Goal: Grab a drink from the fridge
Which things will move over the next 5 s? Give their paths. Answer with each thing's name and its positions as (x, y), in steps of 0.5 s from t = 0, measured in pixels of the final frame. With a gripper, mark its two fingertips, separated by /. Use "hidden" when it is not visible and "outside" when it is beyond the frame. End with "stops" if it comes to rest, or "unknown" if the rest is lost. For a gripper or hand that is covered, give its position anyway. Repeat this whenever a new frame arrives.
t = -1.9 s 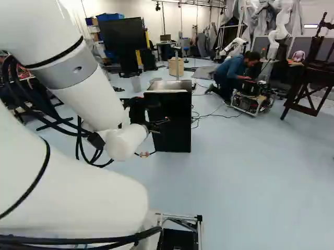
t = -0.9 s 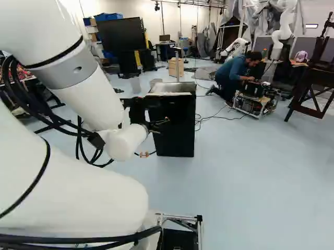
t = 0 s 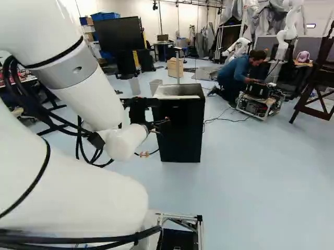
black mini fridge door: (180, 131) (184, 134) (189, 137) (194, 141) (197, 144) (199, 145) stops
black gripper with orange fingertips: (169, 118)/(148, 110) (169, 118)/(148, 110) (169, 118)/(148, 110) (169, 118)/(148, 110) (169, 118)/(148, 110) (169, 119)/(148, 110) (169, 118)/(148, 109) (170, 117)/(149, 108) (171, 119)/(151, 110) (172, 121)/(154, 111) (173, 122)/(158, 112)

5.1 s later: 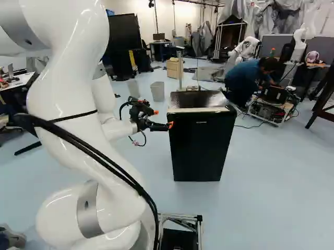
black gripper with orange fingertips: (173, 122)/(159, 112) (172, 124)/(158, 113) (171, 124)/(158, 113) (173, 123)/(160, 113) (175, 123)/(163, 112) (178, 124)/(166, 112) (179, 124)/(168, 113) (180, 125)/(168, 113) (180, 126)/(168, 115) (180, 128)/(168, 117) (182, 132)/(170, 120)

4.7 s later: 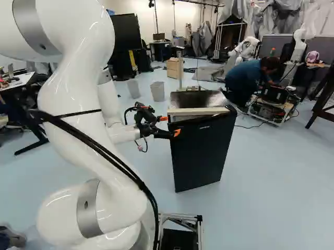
black mini fridge door: (201, 151) (201, 152) (202, 152) (203, 155) (205, 158) (208, 161) (211, 164) (216, 167) (221, 169) (227, 170) (234, 172)
black gripper with orange fingertips: (181, 130)/(169, 118) (182, 133)/(170, 121) (185, 138)/(174, 124) (190, 144)/(178, 128) (195, 151)/(185, 133) (200, 159)/(193, 137) (207, 168)/(202, 143) (212, 175)/(211, 148) (218, 182)/(221, 154) (226, 185)/(233, 156) (236, 185)/(246, 157)

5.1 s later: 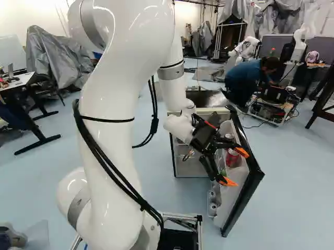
black mini fridge door: (236, 172) (243, 173) (249, 173) stops
black gripper with orange fingertips: (237, 185)/(249, 157) (249, 185)/(264, 157) (259, 185)/(275, 157) (263, 183)/(274, 154) (263, 174)/(262, 145) (256, 162)/(244, 136) (241, 147)/(223, 127) (228, 134)/(208, 119) (216, 130)/(194, 120) (208, 130)/(186, 122) (200, 130)/(177, 123)

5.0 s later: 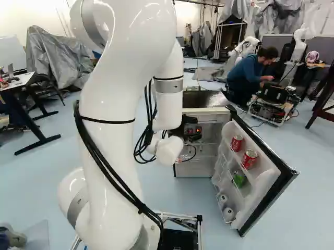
black gripper with orange fingertips: (200, 130)/(177, 123) (200, 133)/(176, 127) (199, 135)/(176, 130) (199, 137)/(176, 133) (199, 140)/(177, 135) (200, 141)/(179, 137) (203, 142)/(182, 139) (204, 141)/(183, 139) (202, 140)/(181, 140) (199, 139)/(179, 140) (198, 138)/(178, 141)

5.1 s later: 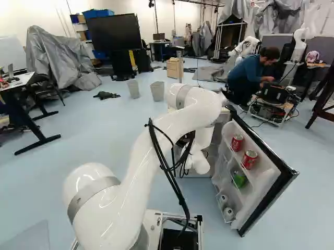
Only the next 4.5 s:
black gripper with orange fingertips: (197, 138)/(178, 141) (196, 137)/(177, 140) (195, 136)/(177, 139) (194, 136)/(176, 139) (192, 136)/(178, 138) (190, 136)/(180, 138) stops

